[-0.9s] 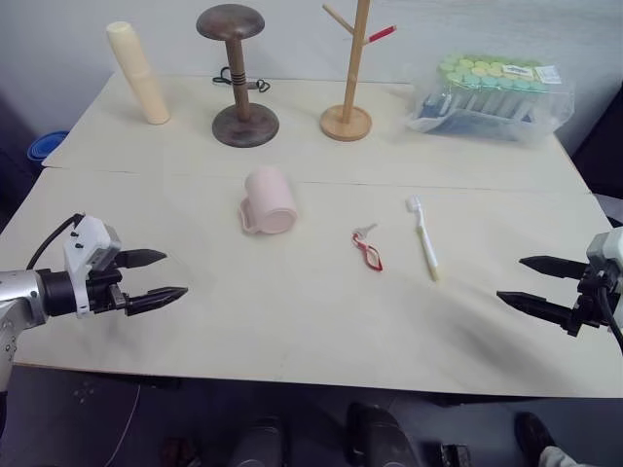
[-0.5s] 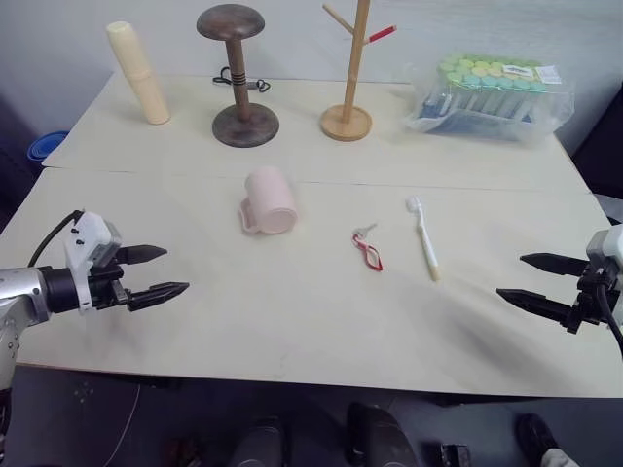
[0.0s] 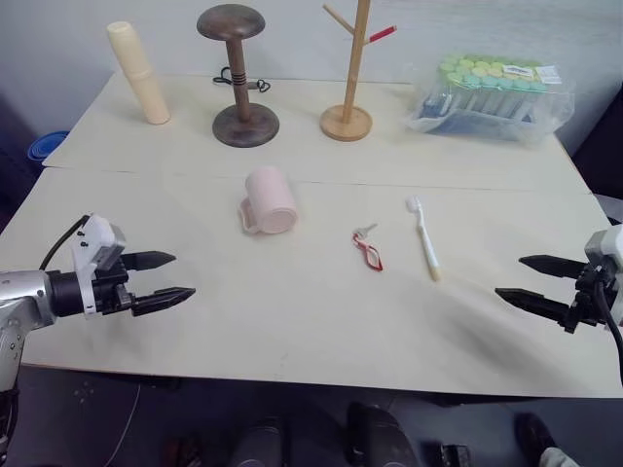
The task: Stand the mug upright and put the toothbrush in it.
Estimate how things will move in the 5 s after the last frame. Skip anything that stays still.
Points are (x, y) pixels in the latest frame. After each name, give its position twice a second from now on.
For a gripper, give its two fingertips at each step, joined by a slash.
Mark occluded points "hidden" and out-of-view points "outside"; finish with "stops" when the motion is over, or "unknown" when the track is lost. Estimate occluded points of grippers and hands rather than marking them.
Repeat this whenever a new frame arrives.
pink mug: (270, 201) (266, 201) (259, 201) (260, 201) (268, 200) (267, 201) (263, 201) (280, 197) (288, 195) (293, 187) (299, 174)
key with red clip: (367, 248) (364, 247) (358, 246) (358, 246) (496, 175) (527, 275) (518, 281) (533, 293) stops
left gripper: (177, 258)/(197, 290) (242, 242)/(249, 287) (260, 234)/(266, 280) (266, 229)/(272, 276) (318, 203)/(324, 250) (346, 202)/(348, 253) (298, 180)/(317, 215) (241, 193)/(239, 198) (267, 201)/(265, 206) (272, 191)/(271, 197) (276, 175)/(274, 181)
right gripper: (518, 260)/(494, 290) (398, 236)/(370, 261) (366, 235)/(341, 255) (358, 241)/(347, 250) (500, 178)/(497, 184) (521, 261)/(516, 268) (541, 197)/(495, 223) (409, 206)/(392, 259) (408, 202)/(390, 253) (417, 200)/(396, 250) (428, 202)/(404, 249)

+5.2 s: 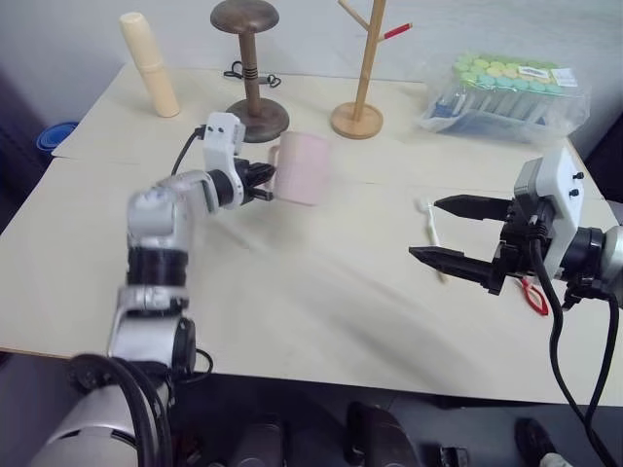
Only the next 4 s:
pink mug: (301, 168) (325, 214) (330, 243) (324, 242) (314, 243) (312, 243) (301, 244) stops
white toothbrush: (433, 238) (435, 239) (435, 239) (428, 238) (420, 235) (420, 232) (341, 159) (293, 177) (292, 214)
key with red clip: (531, 293) (533, 294) (534, 294) (530, 291) hidden hidden hidden (507, 273) (509, 274)
left gripper: (277, 168)/(275, 174) (291, 194)/(298, 205) (282, 217)/(300, 238) (261, 220)/(273, 261) (285, 189)/(280, 243) (290, 187)/(286, 240) (251, 180)/(258, 224) (239, 163)/(253, 207) (242, 158)/(256, 201)
right gripper: (433, 203)/(408, 249) (445, 213)/(418, 255) (457, 218)/(428, 255) (451, 219)/(422, 242) (401, 219)/(396, 224) (409, 221)/(407, 226) (331, 146)/(327, 150) (304, 148)/(287, 161) (331, 162)/(298, 189)

